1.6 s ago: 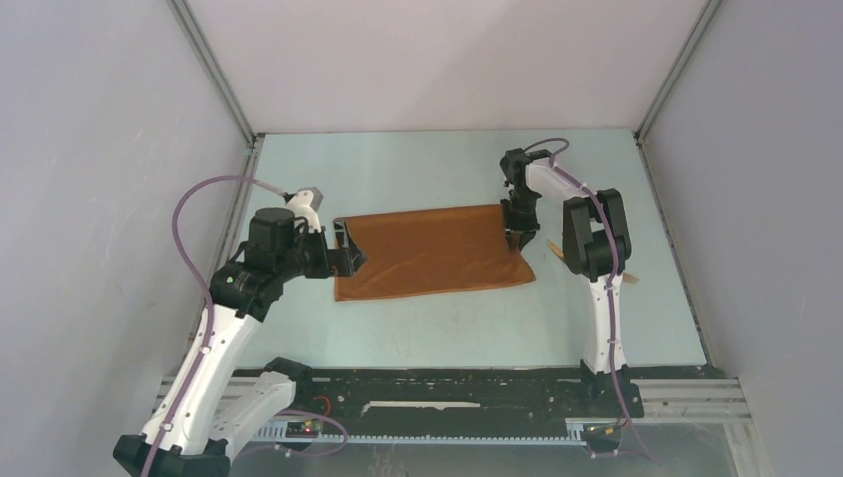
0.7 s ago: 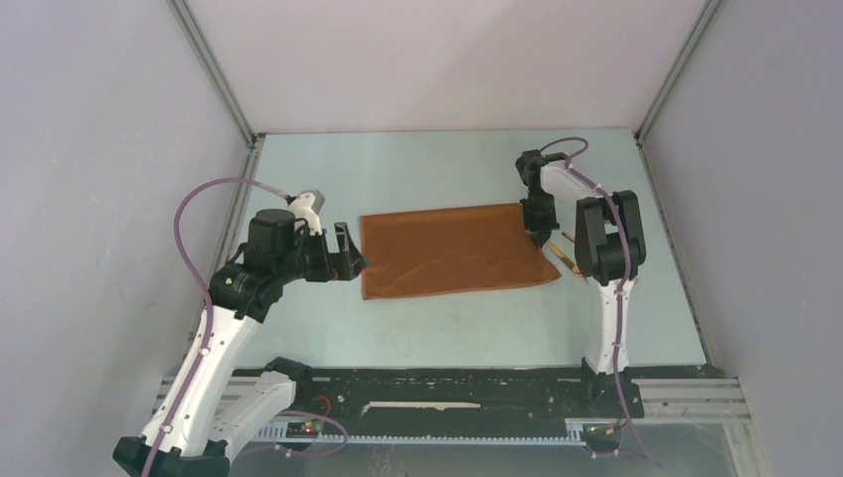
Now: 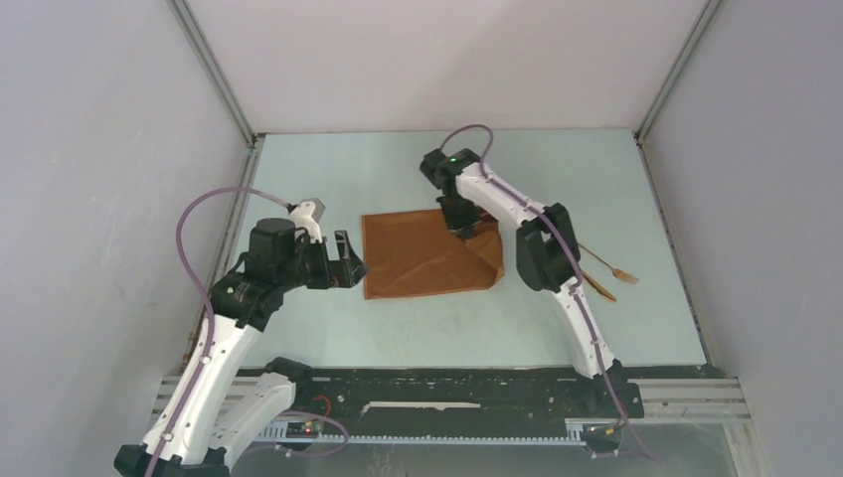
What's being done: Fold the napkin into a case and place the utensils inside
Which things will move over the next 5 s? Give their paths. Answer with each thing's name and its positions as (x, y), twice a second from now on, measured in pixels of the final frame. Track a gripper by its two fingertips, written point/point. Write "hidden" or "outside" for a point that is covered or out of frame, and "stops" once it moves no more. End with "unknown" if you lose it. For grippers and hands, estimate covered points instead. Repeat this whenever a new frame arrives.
brown cloth napkin: (432, 254) (422, 255) (413, 256) (407, 257) stops
robot's right gripper: (468, 240)/(468, 240) (414, 254)/(414, 254) (384, 250)/(384, 250) (377, 256)/(377, 256) (361, 252)/(384, 251) (406, 244)/(428, 253) (400, 247)/(416, 260) (387, 238)/(403, 250) (358, 198)/(372, 212) (395, 241)/(415, 252) (384, 247)/(403, 257)

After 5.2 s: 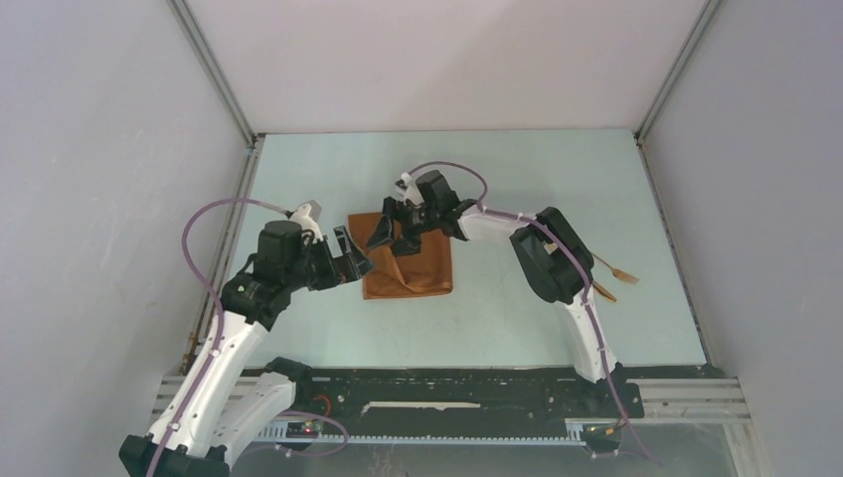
brown cloth napkin: (404, 253) (403, 253) (402, 253) (404, 253) (409, 252) (421, 240) (428, 230) (429, 231) (440, 247) stops
robot's left gripper: (341, 272)/(372, 264) (321, 259)/(353, 248) (334, 257)/(365, 246) (335, 257)/(365, 247) (337, 258)/(367, 247) (358, 257)/(388, 245) (364, 212)/(392, 203) (379, 228)/(397, 223) (395, 278)/(407, 270) (384, 305)/(401, 291) (398, 299)/(406, 290)
robot's right gripper: (366, 249)/(384, 257) (387, 269)/(408, 274) (446, 291)/(467, 300) (439, 280)/(450, 287) (460, 278)/(460, 278) (481, 221)/(487, 222) (505, 201)/(530, 210) (479, 241)/(500, 249) (481, 252)/(503, 261) (490, 267)/(509, 279) (488, 271)/(506, 283)

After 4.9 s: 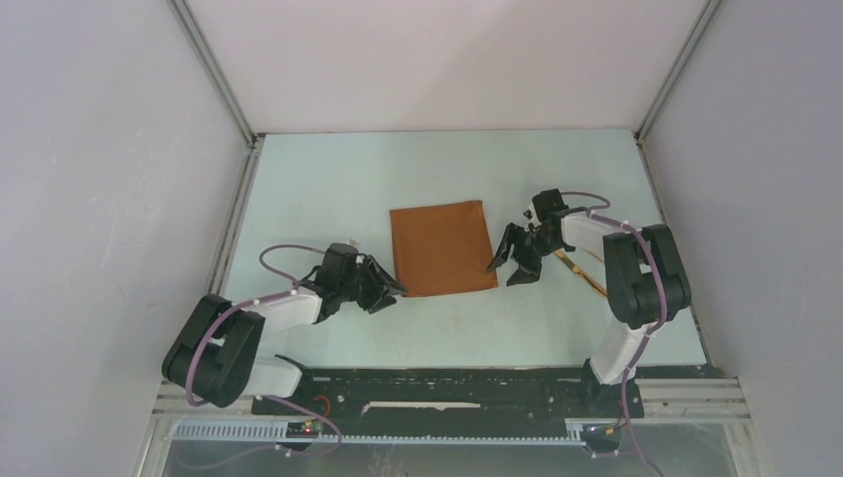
robot's right gripper: (488, 271)/(506, 283) (490, 275)/(505, 286) (490, 282)/(499, 288) (488, 280)/(499, 288) (491, 283)/(503, 290) (495, 286)/(505, 291) (491, 283)/(503, 289) (498, 287)/(502, 289) (498, 286)/(498, 286) (488, 271)/(502, 276) (486, 270)/(503, 278)

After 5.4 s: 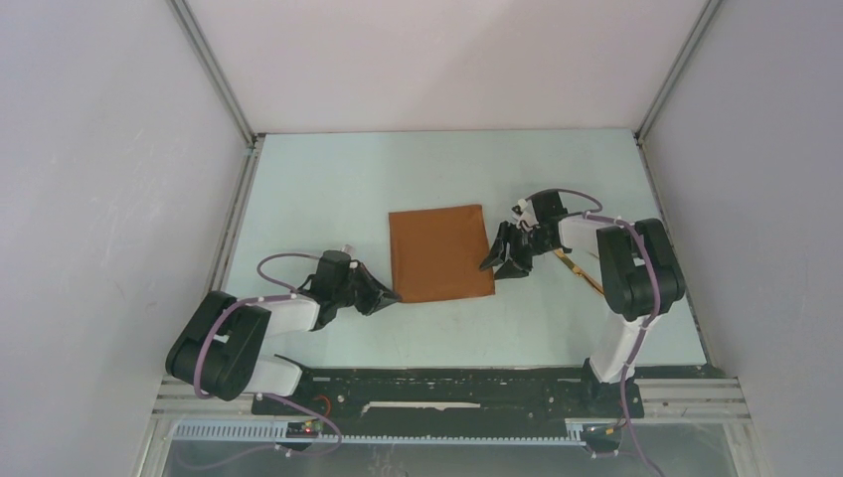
brown cloth napkin: (441, 254) (440, 254) (440, 254) (440, 254) (440, 254) (440, 252) (440, 249) (438, 226) (439, 215) (439, 228) (439, 242)
robot's left gripper: (399, 297)/(399, 297) (399, 297)/(399, 297) (399, 297)/(399, 297) (399, 297)/(399, 297) (399, 297)/(399, 297) (399, 297)/(399, 297) (395, 231)/(395, 231) (388, 165)/(388, 165) (395, 143)/(395, 143) (393, 182)/(393, 182) (398, 251)/(398, 251)
robot's right gripper: (480, 268)/(493, 277) (482, 280)/(492, 287) (483, 282)/(490, 288) (483, 289)/(489, 295) (488, 289)/(490, 291) (488, 289)/(488, 289) (476, 237)/(476, 237) (466, 155)/(466, 155) (464, 134)/(464, 134) (469, 184)/(469, 184) (475, 235)/(475, 235)

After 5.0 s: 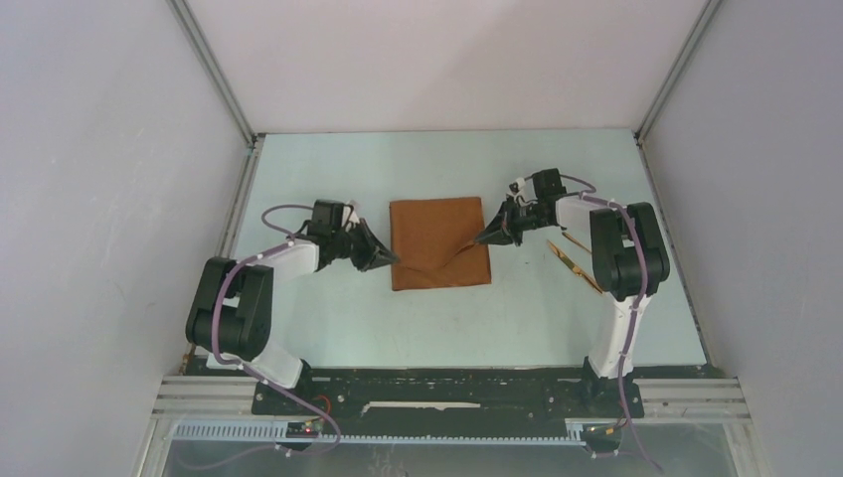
robot's left gripper: (398, 260)/(398, 260) (398, 281)/(398, 281) (400, 283)/(400, 283) (399, 287)/(399, 287) (403, 287)/(403, 287) (400, 305)/(407, 299) (393, 302)/(403, 295) (414, 298)/(418, 295) (404, 307)/(413, 301) (408, 295)/(419, 287) (406, 284)/(416, 276)
robot's right gripper: (475, 241)/(475, 241) (479, 262)/(479, 262) (482, 265)/(482, 265) (484, 265)/(484, 265) (485, 267)/(485, 267) (490, 268)/(492, 270) (484, 261)/(494, 266) (468, 262)/(477, 269) (472, 267)/(482, 276) (469, 267)/(479, 276) (440, 243)/(451, 252)

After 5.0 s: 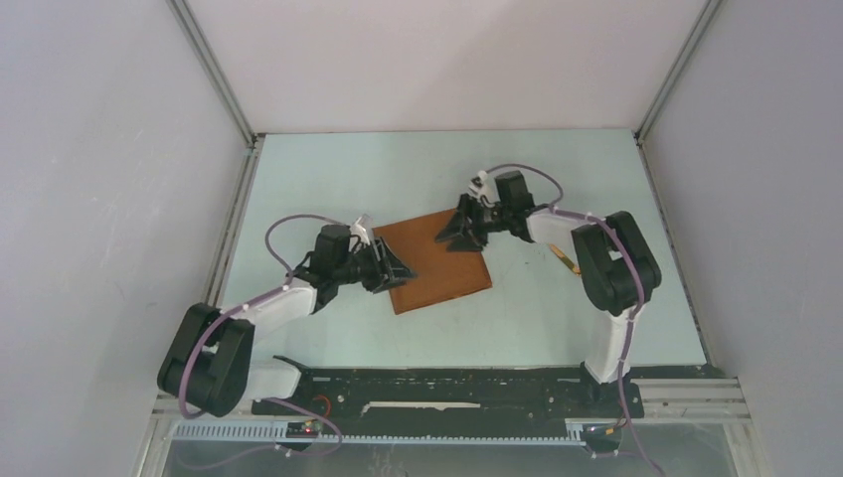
robot's left gripper: (406, 281)/(416, 275) (401, 307)/(403, 306) (403, 306)/(403, 305) (403, 305)/(403, 305) (404, 284)/(413, 276) (404, 296)/(413, 289) (402, 296)/(413, 287) (400, 296)/(411, 287) (389, 262)/(411, 251) (382, 289)/(405, 277) (381, 293)/(405, 281)
robot's right gripper: (435, 240)/(446, 249) (388, 250)/(397, 260) (368, 255)/(377, 264) (355, 222)/(364, 230) (409, 173)/(421, 190) (424, 213)/(437, 230) (431, 194)/(440, 213) (451, 164)/(464, 184) (481, 263)/(495, 270) (479, 273)/(488, 277) (477, 274)/(486, 279)

